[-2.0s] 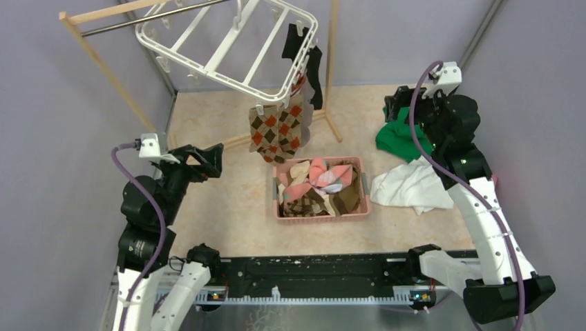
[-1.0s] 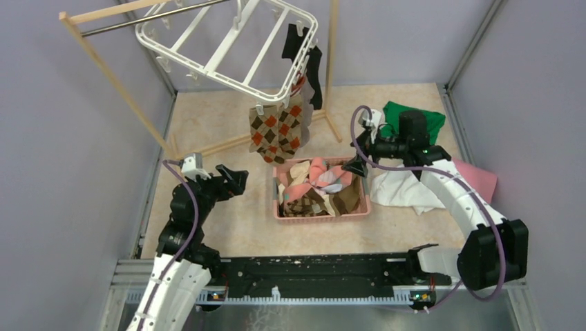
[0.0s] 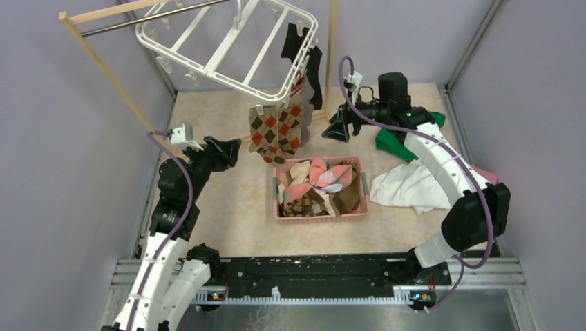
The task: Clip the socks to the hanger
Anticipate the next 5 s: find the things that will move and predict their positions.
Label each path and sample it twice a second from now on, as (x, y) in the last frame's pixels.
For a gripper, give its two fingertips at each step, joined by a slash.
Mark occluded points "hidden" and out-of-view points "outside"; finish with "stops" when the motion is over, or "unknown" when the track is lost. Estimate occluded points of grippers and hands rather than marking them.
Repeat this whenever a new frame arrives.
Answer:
robot's left gripper: (225, 142)/(240, 140) (249, 174)/(256, 171) (249, 176)/(256, 173) (251, 176)/(258, 174) (259, 175)/(266, 178) (272, 174)/(277, 187) (296, 174)/(308, 196) (289, 164)/(305, 185) (298, 166)/(305, 175) (296, 164)/(296, 164) (307, 145)/(307, 145)
robot's right gripper: (322, 135)/(328, 123) (329, 167)/(335, 154) (326, 173)/(330, 158) (330, 176)/(330, 173) (338, 171)/(338, 170) (342, 160)/(342, 158) (337, 155)/(337, 154) (336, 155)/(336, 154) (336, 157)/(336, 156) (340, 167)/(340, 162) (339, 171)/(340, 151)

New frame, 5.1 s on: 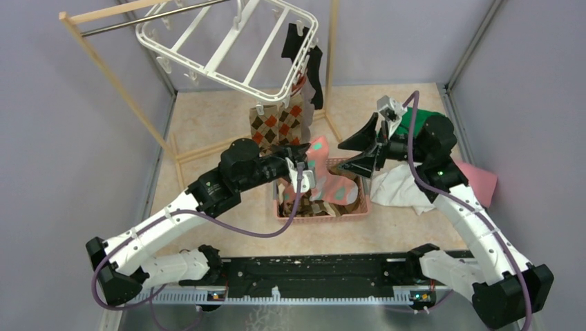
pink sock with teal spots: (327, 178) (329, 179) (334, 179) (338, 178) (341, 178) (339, 180) (323, 182) (324, 184) (327, 182) (331, 179) (335, 181)
robot's left gripper: (310, 147)/(310, 147) (318, 151)/(318, 151) (299, 144)/(312, 175) (312, 158)/(324, 183) (323, 156)/(329, 167) (327, 166)/(327, 166) (310, 168)/(310, 168) (314, 172)/(314, 172) (306, 156)/(311, 175) (291, 138)/(306, 170) (317, 151)/(320, 174)
robot's right gripper: (336, 164)/(338, 146) (325, 157)/(325, 149) (330, 159)/(330, 158) (336, 158)/(336, 157) (335, 157)/(336, 156) (335, 164)/(336, 156) (333, 186)/(334, 161) (326, 188)/(322, 169) (324, 171)/(324, 170) (327, 163)/(327, 162) (328, 165)/(327, 164)

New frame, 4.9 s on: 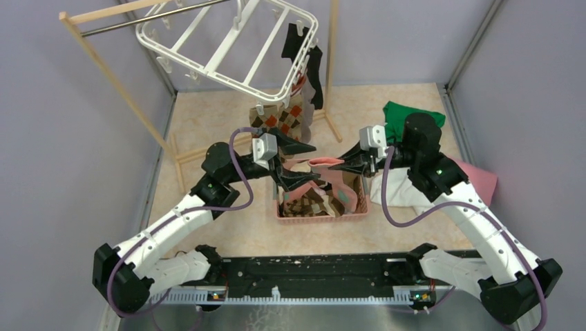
pink sock with teal spots: (335, 181) (335, 182) (329, 180) (328, 177) (327, 174) (329, 171) (328, 169) (331, 167) (336, 163) (346, 151) (355, 143)
brown argyle sock: (266, 134) (266, 134) (266, 134) (266, 134) (266, 134) (266, 134) (266, 134) (267, 134) (277, 131) (303, 119) (325, 100)
brown argyle sock: (289, 127) (289, 127) (289, 127) (289, 127) (289, 127) (289, 127) (289, 127) (290, 127) (292, 126) (309, 115) (324, 95)
pair of black socks: (306, 59) (306, 59) (306, 59) (306, 59) (306, 59) (306, 59) (306, 59) (306, 59) (305, 59) (290, 56) (262, 46)
grey sock with red stripes: (302, 110) (302, 110) (302, 110) (302, 110) (302, 110) (302, 110) (302, 110) (302, 110) (304, 109) (302, 97) (294, 77)
robot's left gripper: (315, 149)/(320, 174) (319, 162)/(319, 162) (312, 160)/(312, 160) (309, 153)/(309, 153) (287, 131)/(298, 148) (223, 116)/(250, 126) (215, 126)/(235, 137) (257, 126)/(269, 144) (277, 125)/(277, 125) (312, 108)/(312, 108) (331, 91)/(331, 91)
robot's right gripper: (328, 165)/(327, 164) (327, 163)/(327, 162) (326, 167)/(325, 155) (326, 156)/(326, 147) (323, 152)/(323, 151) (317, 147)/(317, 146) (312, 143)/(312, 143) (317, 139)/(317, 138) (323, 133)/(323, 132) (349, 114)/(350, 113) (357, 109)/(358, 108)

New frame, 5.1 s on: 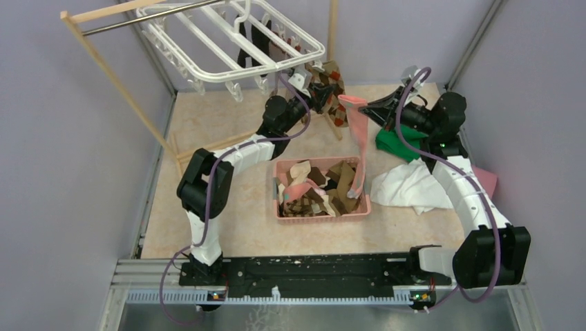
pink sock with teal spots: (357, 141) (356, 140) (355, 140) (350, 142) (344, 145) (337, 149) (326, 154) (299, 164) (271, 169) (258, 164) (274, 160)
brown argyle sock: (331, 94) (324, 102) (317, 110) (307, 116) (296, 122) (284, 126) (270, 129) (260, 131) (262, 130) (277, 128) (294, 125)
brown argyle sock: (328, 89) (323, 96) (318, 103) (312, 110) (306, 116) (301, 121) (295, 125) (284, 128) (284, 126) (289, 123) (298, 118)
pair of black socks: (254, 44) (261, 46) (269, 47) (277, 50) (285, 53) (296, 55) (308, 56) (306, 63) (309, 62) (305, 60) (299, 55)
grey sock with red stripes: (291, 71) (294, 73) (297, 74) (299, 82) (301, 91) (304, 97) (306, 102) (299, 108) (300, 106) (304, 105) (306, 102)
robot's left gripper: (334, 84)/(334, 84) (333, 84)/(340, 88) (324, 95)/(335, 102) (309, 102)/(328, 115) (296, 106)/(319, 119) (283, 114)/(307, 127) (265, 130)/(290, 145) (238, 147)/(265, 159) (180, 158)/(214, 163) (193, 155)/(225, 160) (230, 153)/(257, 160)
robot's right gripper: (360, 107)/(360, 106) (362, 104)/(363, 104) (357, 106)/(358, 105) (341, 116)/(341, 115) (337, 115)/(337, 114) (330, 121)/(330, 120) (319, 128)/(319, 127) (286, 141)/(286, 140) (238, 145)/(238, 144) (230, 128)/(230, 128) (258, 114)/(259, 114)

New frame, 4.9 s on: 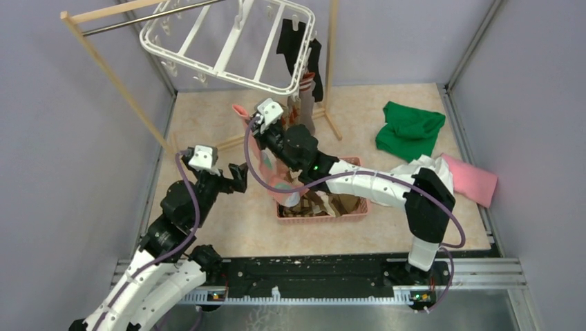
pink sock with teal spots: (269, 162) (288, 156) (294, 151) (295, 148) stops
brown argyle sock: (289, 125) (308, 123) (318, 114) (312, 104) (308, 101) (311, 104) (311, 107) (311, 105) stops
brown argyle sock: (295, 120) (308, 114) (313, 106) (305, 96) (302, 93) (307, 97) (309, 100) (308, 98) (305, 95) stops
pair of black socks: (300, 56) (294, 53) (280, 49) (267, 49) (262, 49) (270, 46) (270, 47) (268, 47) stops
grey sock with red stripes: (306, 104) (308, 96) (301, 78) (294, 72) (291, 70) (296, 72) (297, 75) (297, 73) stops
robot's left gripper: (218, 156)/(248, 162) (222, 131)/(242, 138) (220, 107)/(232, 120) (223, 94)/(231, 107) (246, 94)/(259, 116) (238, 86)/(255, 107) (243, 84)/(259, 105) (228, 77)/(250, 101) (234, 74)/(255, 97) (240, 72)/(259, 91) (245, 71)/(263, 89)
robot's right gripper: (246, 118)/(247, 118) (280, 102)/(281, 102) (293, 99)/(294, 98) stops

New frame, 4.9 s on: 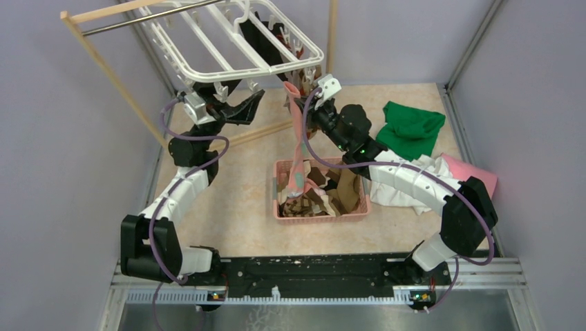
pink sock with teal spots: (297, 145) (297, 145) (297, 145) (295, 142) (290, 139) (286, 133) (286, 132) (286, 132) (288, 135) (288, 139) (287, 144)
robot's left gripper: (245, 71)/(262, 89) (248, 72)/(263, 87) (253, 77)/(258, 82) (252, 76)/(256, 80) stops
robot's right gripper: (296, 97)/(297, 97) (297, 97)/(297, 96) (297, 97)/(297, 96) (293, 101)/(294, 100) (285, 110)/(285, 109) (278, 104)/(278, 104) (277, 105)/(277, 104) (276, 105)/(276, 104) (274, 102)/(274, 101) (270, 105)/(270, 104) (263, 106)/(264, 105)

